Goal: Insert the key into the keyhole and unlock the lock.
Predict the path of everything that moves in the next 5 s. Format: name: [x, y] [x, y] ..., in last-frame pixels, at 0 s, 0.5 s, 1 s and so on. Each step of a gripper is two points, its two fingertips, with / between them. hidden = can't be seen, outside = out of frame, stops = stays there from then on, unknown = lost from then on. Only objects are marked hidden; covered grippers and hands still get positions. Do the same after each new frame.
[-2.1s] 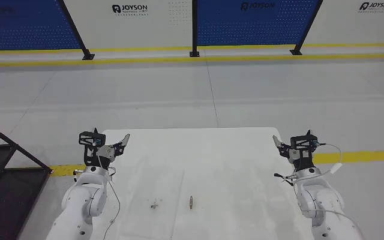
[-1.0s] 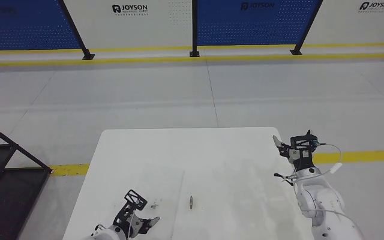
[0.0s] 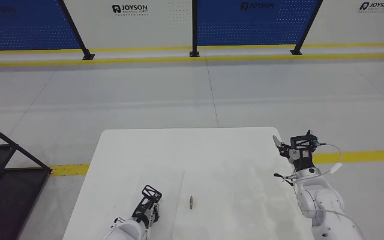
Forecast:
small silver key: hidden hidden [151, 192] [146, 194] [145, 195] [145, 195] [145, 195] [148, 195] [154, 196] [157, 198] [154, 191]
brass padlock: [191, 203] [191, 203] [191, 203] [191, 203] [191, 203] [191, 203] [188, 204] [188, 196] [192, 184] [193, 181] [195, 182]
robot's left gripper: [154, 201]/[160, 206] [154, 200]/[154, 200] [153, 188]/[154, 189] [145, 191]/[145, 191] [145, 191]/[145, 191] [145, 191]/[145, 191] [145, 191]/[145, 191] [145, 191]/[145, 191] [148, 188]/[149, 188] [155, 193]/[155, 193] [149, 187]/[149, 187]
robot's right gripper: [270, 137]/[309, 132] [270, 137]/[309, 132] [270, 137]/[309, 131] [214, 186]/[245, 161] [181, 221]/[205, 191] [181, 216]/[204, 191] [185, 207]/[192, 200] [185, 196]/[186, 195] [189, 182]/[189, 182] [190, 181]/[190, 180] [193, 179]/[193, 179]

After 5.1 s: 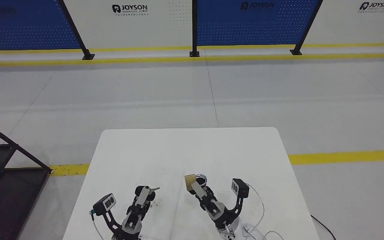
small silver key: [153, 190] [168, 189] [169, 191] [171, 190] [170, 190] [172, 191] [173, 193] [174, 193] [175, 193] [176, 193] [178, 194]
brass padlock: [195, 182] [188, 189] [191, 185] [187, 186] [187, 187] [186, 188] [182, 191] [183, 191] [185, 190] stops
robot's left gripper: [148, 185]/[148, 186] [163, 185]/[163, 185] [164, 186]/[164, 187] [166, 186]/[166, 187] [165, 186]/[165, 186] [166, 186]/[166, 186] [170, 189]/[170, 189] [168, 184]/[165, 197] [172, 187]/[171, 193] [172, 190]/[172, 190] [174, 192]/[174, 193]
robot's right gripper: [191, 181]/[191, 181] [185, 189]/[185, 189] [187, 185]/[187, 184] [183, 186]/[183, 186] [183, 187]/[183, 186] [182, 188]/[182, 187] [179, 192]/[179, 191] [182, 190]/[182, 190] stops

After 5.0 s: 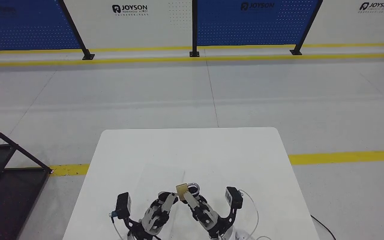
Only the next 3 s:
small silver key: [178, 194] [180, 195] [180, 196] [182, 192] [184, 188] [169, 199] [157, 210]
brass padlock: [187, 191] [188, 191] [187, 191] [190, 188] [193, 184] [175, 194] [159, 204]
robot's left gripper: [174, 192]/[174, 193] [177, 195]/[177, 195] [178, 197]/[178, 198] [180, 200]/[180, 200] [168, 188]/[179, 204] [144, 194]/[142, 222] [130, 194]/[122, 210]
robot's right gripper: [184, 192]/[183, 191] [185, 192]/[185, 191] [185, 192]/[185, 192] [186, 191]/[186, 190] [190, 187]/[190, 187] [169, 192]/[169, 192] [154, 207]/[155, 207]

